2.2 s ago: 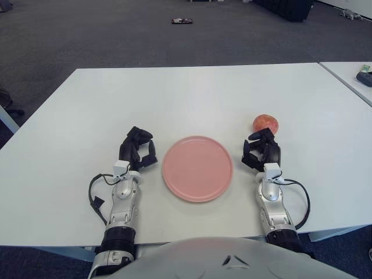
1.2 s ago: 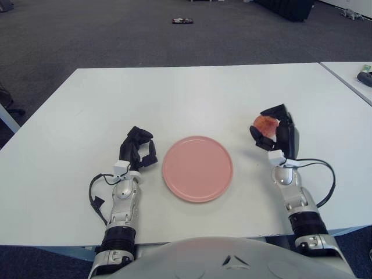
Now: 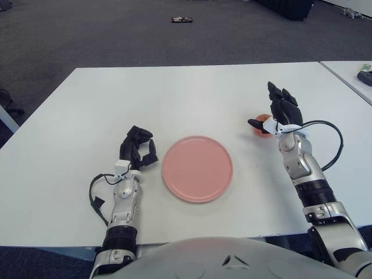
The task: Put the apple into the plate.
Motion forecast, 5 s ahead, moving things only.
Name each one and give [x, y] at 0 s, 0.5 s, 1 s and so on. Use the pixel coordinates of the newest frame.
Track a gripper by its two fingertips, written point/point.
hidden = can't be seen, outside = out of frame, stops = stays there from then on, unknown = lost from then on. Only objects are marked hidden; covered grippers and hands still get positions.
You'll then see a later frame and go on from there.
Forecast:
red apple: [266, 126] [265, 124] [265, 123] [265, 121] [264, 120] [264, 120] [264, 120] [264, 120] [264, 120] [261, 114] [259, 107]
right gripper: [248, 121]/[269, 82] [249, 125]/[266, 89] [251, 129]/[264, 97] [252, 132]/[262, 103] [253, 131]/[261, 104] [252, 130]/[259, 107] [253, 129]/[258, 109] [253, 127]/[259, 109] [252, 127]/[259, 108] [251, 119]/[258, 102] [250, 109]/[256, 94]

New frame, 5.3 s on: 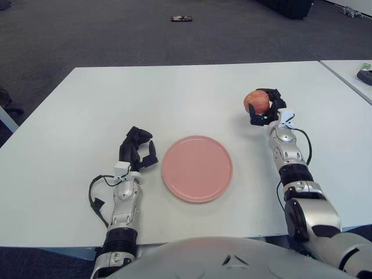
red apple: [257, 103] [237, 110] [218, 117] [214, 131] [208, 146] [210, 151] [212, 156] [210, 159] [205, 159] [198, 155] [201, 159]
right gripper: [249, 103]/[256, 90] [232, 117]/[231, 96] [214, 130]/[207, 103] [214, 146]/[199, 119] [211, 163]/[190, 137] [214, 170]/[192, 143] [217, 176]/[194, 148] [216, 178]/[194, 150] [213, 178]/[192, 149] [213, 176]/[192, 148] [213, 176]/[193, 146]

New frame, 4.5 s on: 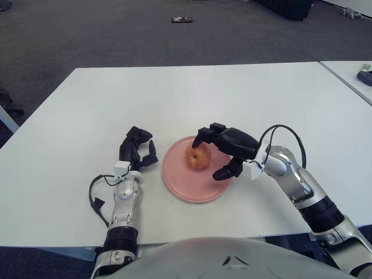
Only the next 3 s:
red apple: [198, 155] [201, 159] [195, 171] [192, 177] [191, 178] stops
right gripper: [213, 176]/[192, 148] [213, 176]/[193, 146] [213, 159]/[200, 126] [228, 140]/[225, 118] [238, 136]/[240, 123] [243, 137]/[246, 129] [248, 139]/[251, 135]

